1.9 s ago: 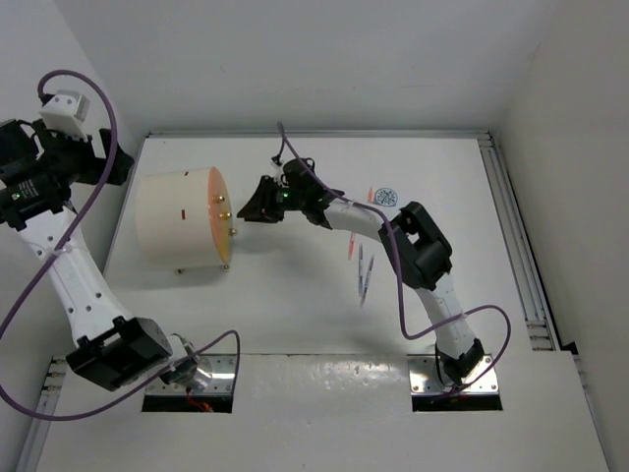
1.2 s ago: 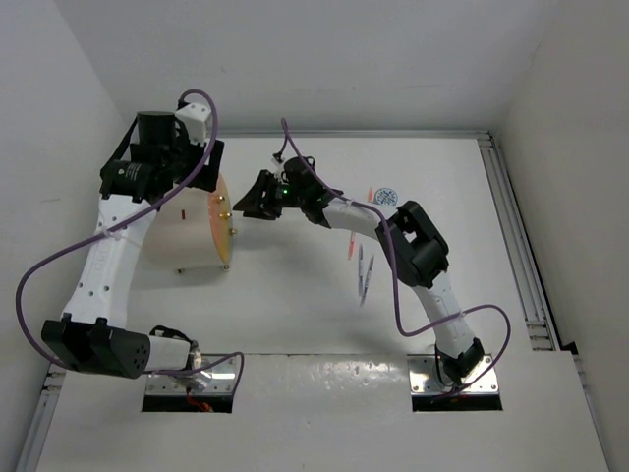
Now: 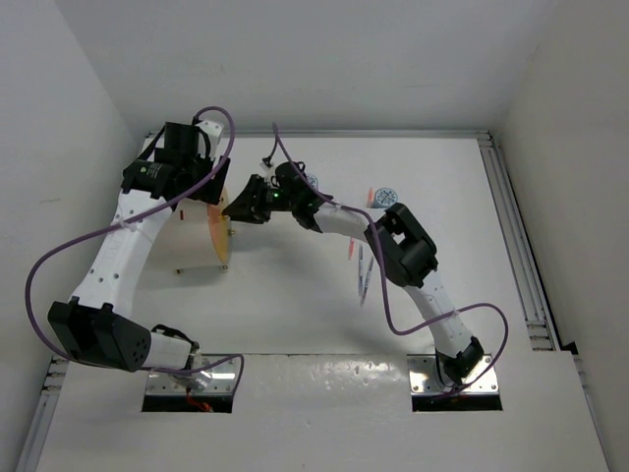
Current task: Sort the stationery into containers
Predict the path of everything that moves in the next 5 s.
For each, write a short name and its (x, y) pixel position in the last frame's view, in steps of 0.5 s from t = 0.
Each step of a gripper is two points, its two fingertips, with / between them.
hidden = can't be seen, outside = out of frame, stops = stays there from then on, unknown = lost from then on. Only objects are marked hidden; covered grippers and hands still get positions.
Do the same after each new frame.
yellow drawer: (219, 224) (219, 224) (223, 221) (231, 217) (236, 217) stops
blue jar with patterned lid: (384, 204) (384, 204) (384, 204) (384, 204) (384, 204) hidden hidden (384, 204) (384, 203) (374, 197) (318, 172)
robot's left gripper: (180, 181)/(213, 192) (179, 183)/(212, 193) (178, 185)/(210, 194) (175, 184)/(208, 193) (174, 184)/(207, 193) (172, 169)/(207, 180) (153, 144)/(194, 156) (157, 153)/(197, 165) (160, 159)/(199, 170) (159, 162)/(198, 173) (158, 169)/(196, 179)
robot's right gripper: (224, 213)/(230, 217) (225, 215)/(228, 217) (234, 215)/(236, 217) (259, 212)/(261, 214) (267, 213)/(275, 219) (286, 211)/(296, 215) (356, 227)/(376, 227) (373, 201)/(399, 193) (376, 202)/(397, 195) (375, 202)/(393, 196) (316, 166)/(332, 151)

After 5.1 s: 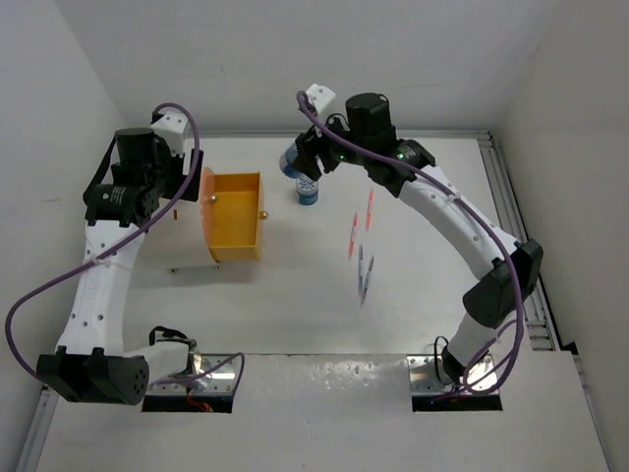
blue jar with patterned lid: (294, 161) (245, 183) (235, 190) (237, 196) stops
blue jar with patterned lid: (307, 189) (307, 189) (307, 189) hidden hidden hidden (307, 189) (307, 189) (307, 189) (315, 195) (283, 207)
robot's left gripper: (157, 173)/(194, 181) (148, 180)/(185, 183) (152, 185)/(187, 188) stops
robot's right gripper: (296, 161)/(311, 143) (243, 184)/(253, 162) (233, 193)/(242, 172) (234, 204)/(242, 184) (219, 185)/(233, 157) (287, 121)/(312, 110) (297, 170)/(323, 161) (296, 188)/(320, 177) (300, 192)/(316, 183) (310, 202)/(325, 191) (268, 185)/(281, 167)

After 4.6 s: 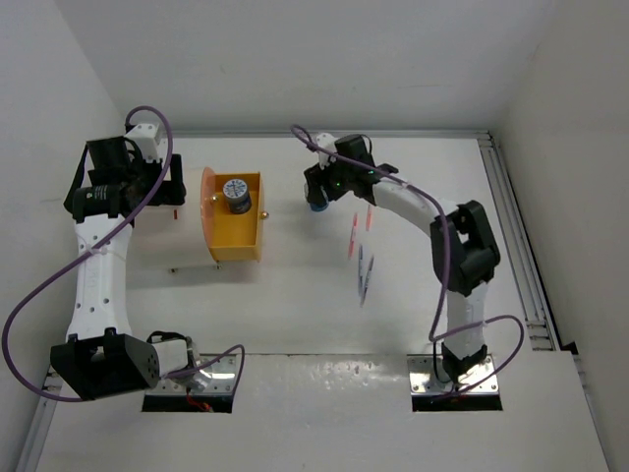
cream round drawer cabinet: (177, 218) (177, 218) (177, 218) (177, 218) (177, 218) (177, 218) (173, 217) (163, 215) (155, 215) stops
yellow drawer: (236, 217) (236, 217) (236, 217) (236, 217) (236, 217) (236, 217) (232, 213) (223, 212) (218, 213) stops
orange drawer: (208, 203) (208, 203) (208, 203) (208, 203) (208, 203) (208, 203) (204, 201) (194, 200) (189, 201) stops
blue jar with patterned lid: (237, 197) (237, 197) (237, 197) (237, 197) (237, 197) (237, 197) (231, 192) (222, 191) (218, 192) stops
blue jar with patterned lid: (316, 196) (278, 209) (241, 223) (240, 225) (242, 227) (242, 227) (239, 222) (230, 221) (223, 224) (223, 224) (218, 222)
robot's left gripper: (149, 187)/(184, 190) (150, 188)/(185, 190) (152, 189)/(187, 192) (151, 191)/(186, 193) (150, 191)/(185, 194) (152, 192)/(185, 196) (156, 192)/(189, 198) (156, 190)/(188, 197) (84, 178)/(126, 172) (97, 194)/(130, 187) (113, 188)/(144, 184)
robot's right gripper: (310, 198)/(325, 186) (258, 195)/(270, 176) (237, 230)/(247, 212) (231, 226)/(242, 209) (230, 193)/(237, 187) (289, 199)/(290, 199) (260, 219)/(260, 219) (249, 216)/(249, 216) (246, 222)/(246, 222) (252, 221)/(252, 221) (239, 206)/(240, 206)

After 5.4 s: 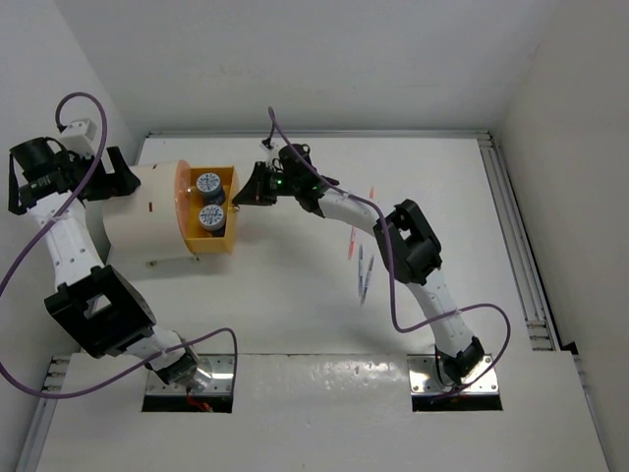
cream round drawer cabinet: (149, 211) (148, 209) (149, 209) (150, 208) (152, 207) (160, 208) (168, 210) (189, 215) stops
yellow drawer: (211, 210) (211, 212) (213, 214) (205, 214) (198, 213) (195, 218) (205, 219) (227, 223) stops
orange drawer: (183, 198) (185, 197) (187, 197) (186, 197) (187, 198) (191, 199) (200, 199) (222, 201) stops
blue jar with patterned lid: (210, 189) (212, 191) (216, 193) (207, 191) (197, 191) hidden hidden hidden hidden hidden hidden
blue jar with patterned lid: (212, 220) (212, 223) (211, 226) (200, 223) (188, 220) hidden hidden hidden hidden hidden hidden
robot's left gripper: (111, 185)/(142, 182) (113, 179)/(144, 179) (118, 175)/(148, 175) (121, 173)/(150, 173) (123, 172)/(152, 173) (128, 177)/(155, 176) (134, 181)/(159, 180) (155, 195)/(174, 191) (107, 175)/(138, 177) (171, 185)/(196, 197) (188, 182)/(212, 195)
robot's right gripper: (232, 202)/(233, 203) (235, 206)/(237, 207) (243, 205)/(249, 206) (225, 194)/(234, 194) (217, 202)/(225, 202) (207, 209)/(216, 209) (217, 199)/(228, 200) (235, 176)/(246, 178) (260, 180)/(267, 181) (243, 181)/(251, 185) (232, 198)/(239, 203)

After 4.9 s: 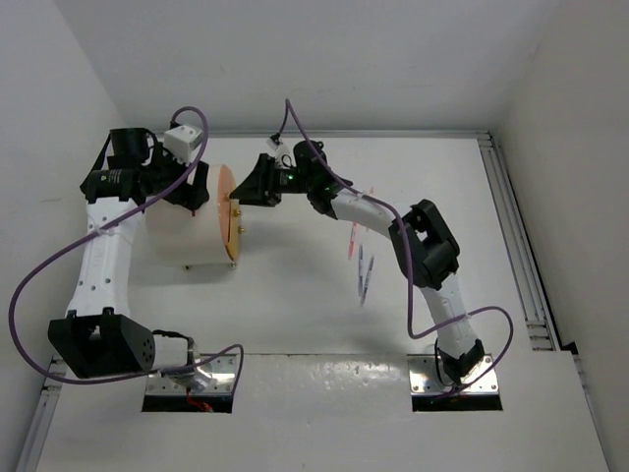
orange drawer: (225, 202) (225, 202) (225, 202) (234, 197) (243, 196) stops
orange highlighter pen: (370, 208) (370, 208) (370, 208) (370, 208) (370, 208) (370, 208) (370, 208) (368, 208) (366, 206) (367, 208) (353, 200)
robot's left gripper: (184, 183)/(209, 196) (193, 181)/(218, 195) (192, 180)/(217, 193) (182, 179)/(208, 190) (179, 178)/(205, 188) (175, 177)/(202, 187) stops
robot's right gripper: (232, 196)/(239, 201) (227, 192)/(233, 197) (228, 196)/(230, 197) (248, 186)/(250, 188) (271, 181)/(276, 187) (315, 190)/(327, 193) (378, 211)/(388, 211) (372, 209)/(382, 209) (361, 198)/(373, 199) (364, 203)/(369, 204) (360, 196)/(360, 196)

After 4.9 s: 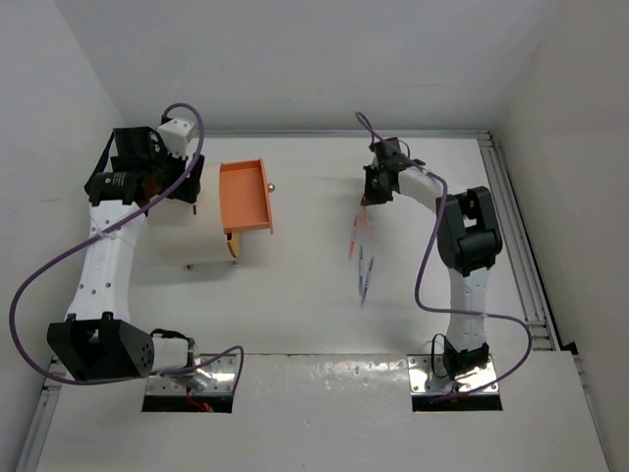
orange highlighter pen: (365, 206) (272, 155) (239, 164) hidden hidden hidden hidden hidden hidden hidden hidden
pink highlighter pen: (353, 236) (353, 236) (353, 236) (353, 236) (353, 236) (353, 236) (339, 208) (289, 164) (245, 167) (245, 198) (251, 195)
blue and white pen: (361, 270) (361, 270) (361, 270) (361, 270) (361, 270) (361, 270) (366, 271) (374, 273) (378, 274) stops
blue and white pen: (368, 280) (368, 280) (368, 280) (368, 280) (368, 280) (368, 280) (370, 281) (377, 283) stops
robot's right gripper: (364, 203)/(364, 203) (278, 123)/(279, 123) (231, 161)/(232, 161) (237, 162)/(250, 161) (342, 200)/(349, 201) (351, 230)/(359, 230) (351, 227)/(351, 227) (285, 122)/(286, 122) (245, 162)/(245, 162) (236, 176)/(250, 171) (364, 184)/(371, 185)

